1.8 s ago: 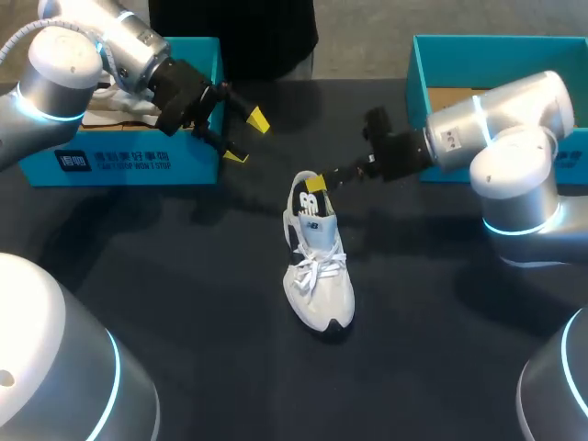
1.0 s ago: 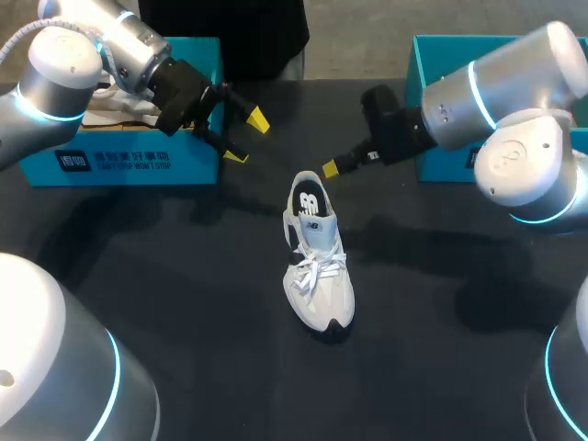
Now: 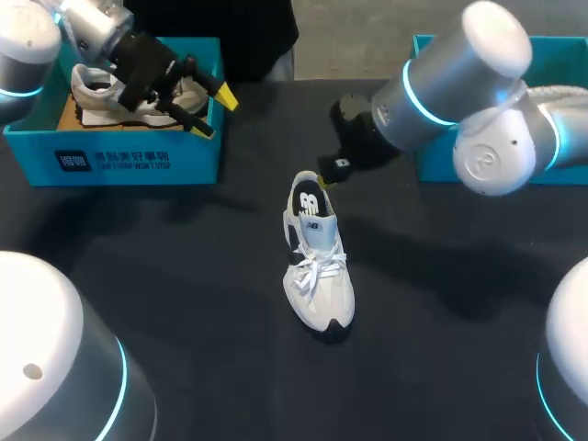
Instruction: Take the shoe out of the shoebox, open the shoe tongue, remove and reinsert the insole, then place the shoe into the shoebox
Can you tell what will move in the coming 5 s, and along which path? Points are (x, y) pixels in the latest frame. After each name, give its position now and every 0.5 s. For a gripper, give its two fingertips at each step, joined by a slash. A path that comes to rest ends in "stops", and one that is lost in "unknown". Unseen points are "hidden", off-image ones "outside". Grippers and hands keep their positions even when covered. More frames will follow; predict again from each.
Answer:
robot's left gripper: (235, 108)/(214, 134) (209, 100)/(188, 127) (204, 100)/(184, 127) stops
robot's right gripper: (321, 185)/(321, 185) (314, 190)/(314, 190) (311, 188)/(311, 188) (304, 202)/(304, 202) (310, 209)/(310, 209) (311, 216)/(311, 216) (313, 207)/(313, 207) (311, 202)/(311, 202) (310, 215)/(310, 215) (309, 201)/(309, 201) (307, 209)/(307, 209)

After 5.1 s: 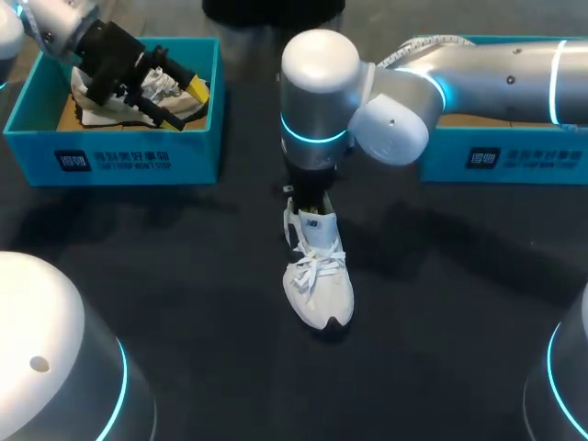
robot's right gripper: (307, 210)/(307, 210) (306, 205)/(306, 205) (312, 207)/(312, 207) (317, 220)/(317, 220) (316, 224)/(317, 224) (299, 229)/(333, 224) (293, 228)/(339, 221) (294, 229)/(342, 222) (294, 237)/(346, 231) (300, 243)/(333, 240) (302, 242)/(321, 240)

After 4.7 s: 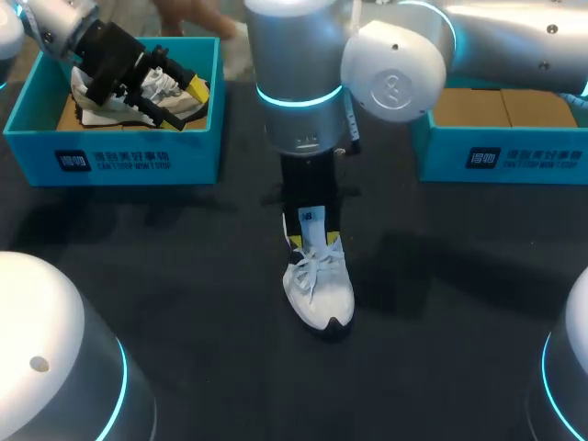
robot's right gripper: (303, 245)/(325, 242) (302, 236)/(321, 234) (306, 230)/(325, 228) (311, 219)/(331, 216) (307, 220)/(327, 217) (300, 213)/(321, 202) (297, 226)/(325, 190) (295, 226)/(323, 189) (305, 211)/(315, 169) (304, 180)/(306, 139) (307, 191)/(307, 156)

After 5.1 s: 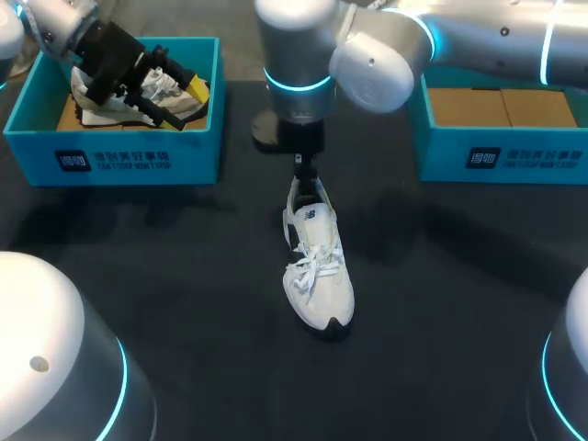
white sneaker: (318, 254) (318, 254) (315, 244) (317, 218) (321, 175) (322, 145) (328, 144) (359, 135) (438, 118) (503, 106) (513, 105)
robot's right gripper: (308, 194)/(308, 160) (309, 194)/(309, 179) (307, 192)/(307, 187) (309, 160)/(309, 156) (312, 110)/(312, 105) (318, 73)/(318, 68) (318, 74)/(318, 69) (339, 64)/(339, 59) (422, 55)/(422, 50) (495, 48)/(495, 44) (500, 48)/(500, 43)

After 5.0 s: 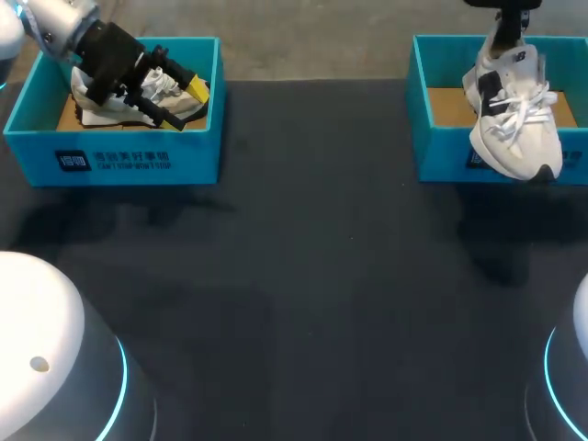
white sneaker: (513, 105) (556, 92) (577, 87) (569, 80) (547, 66) (532, 53) (530, 52) (527, 50) (524, 58) (520, 67) (517, 79)
robot's right gripper: (500, 48)/(500, 43) (546, 32)/(546, 28) (585, 37)/(586, 33) outside outside outside outside outside outside outside outside

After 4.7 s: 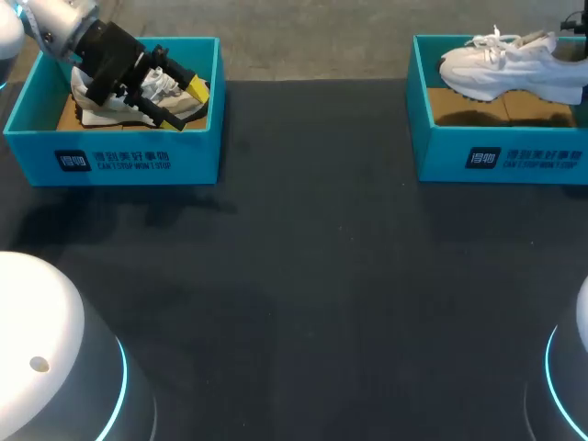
white sneaker: (518, 71) (516, 85) (513, 95) (512, 102) (514, 109) (514, 118) (512, 127) stops
robot's right gripper: outside outside (586, 93)/outside (586, 99)/outside (586, 108)/outside outside outside (586, 131)/outside (578, 127)/outside (575, 107)/outside (574, 80)/outside

